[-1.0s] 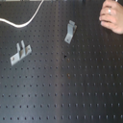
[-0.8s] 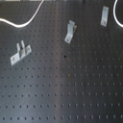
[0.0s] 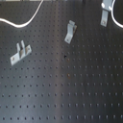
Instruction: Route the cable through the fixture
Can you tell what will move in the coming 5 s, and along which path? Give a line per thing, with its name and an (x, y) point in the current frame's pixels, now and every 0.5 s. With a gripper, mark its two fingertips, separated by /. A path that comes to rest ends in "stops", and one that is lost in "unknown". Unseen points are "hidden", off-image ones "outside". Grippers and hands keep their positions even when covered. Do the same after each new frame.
white cable: (113, 16) (117, 11) (114, 17) (114, 17) (114, 16) (112, 15) (110, 14) (110, 13) (110, 13) (111, 12) (114, 15)
robot gripper: outside outside outside outside (107, 1)/(110, 1) (103, 1)/(105, 1) (95, 1)/(97, 1) outside outside outside outside

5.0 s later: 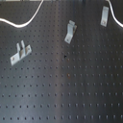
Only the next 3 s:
white cable: (114, 15) (113, 16) (111, 17) (110, 16) stops

